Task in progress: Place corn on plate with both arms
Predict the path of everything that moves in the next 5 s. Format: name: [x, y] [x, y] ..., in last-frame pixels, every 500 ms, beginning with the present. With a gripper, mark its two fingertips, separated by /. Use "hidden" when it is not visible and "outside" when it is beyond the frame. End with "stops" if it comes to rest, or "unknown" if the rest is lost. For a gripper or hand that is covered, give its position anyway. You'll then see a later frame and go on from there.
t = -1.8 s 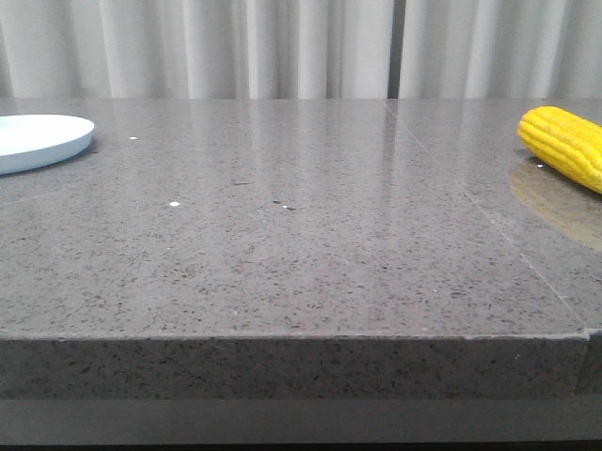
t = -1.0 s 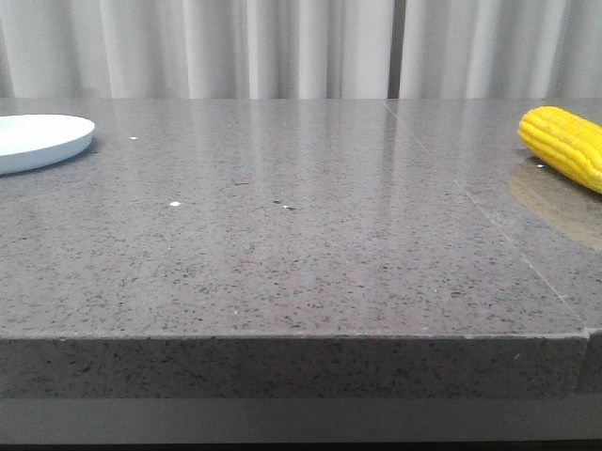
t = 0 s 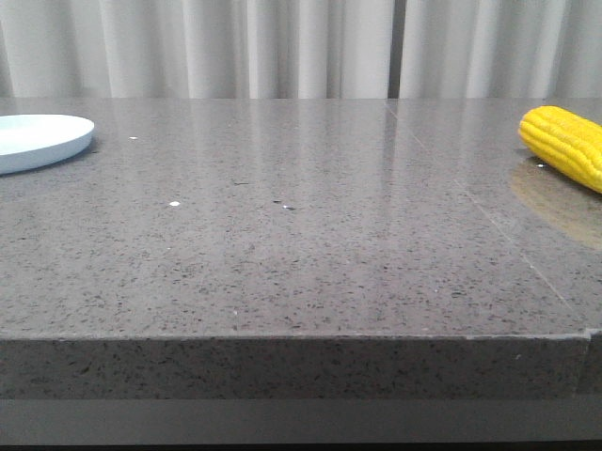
light blue plate: [2, 144] [2, 144] [2, 144] [2, 144] [2, 144] [2, 144] [15, 132] [71, 95] [193, 83] [254, 142] [297, 183]
robot's left gripper: outside outside outside outside outside outside outside outside [138, 9]/[139, 9] [220, 106]/[221, 105] [185, 107]/[221, 107]

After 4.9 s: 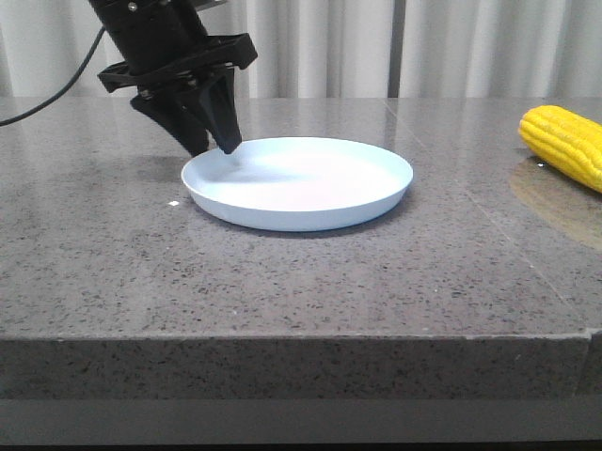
yellow corn cob: [575, 150] [575, 150] [575, 150] [575, 150] [575, 150] [575, 150] [575, 150] [579, 151] [505, 151] [414, 151] [322, 151]
robot's left gripper: [208, 112]/[234, 109] outside outside outside outside outside stops
robot's right gripper: outside outside outside outside outside outside [567, 92]/outside [539, 154]/outside [557, 156]/outside [398, 46]/[440, 49] [284, 131]/[326, 139]

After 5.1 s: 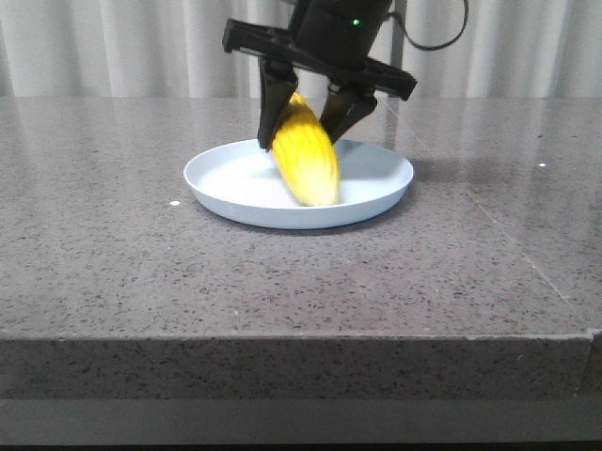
yellow corn cob: [304, 151] [290, 151] [284, 150] stops
robot's right gripper: [276, 144]/[319, 153] [280, 52]/[347, 64] outside outside outside outside outside outside outside outside outside

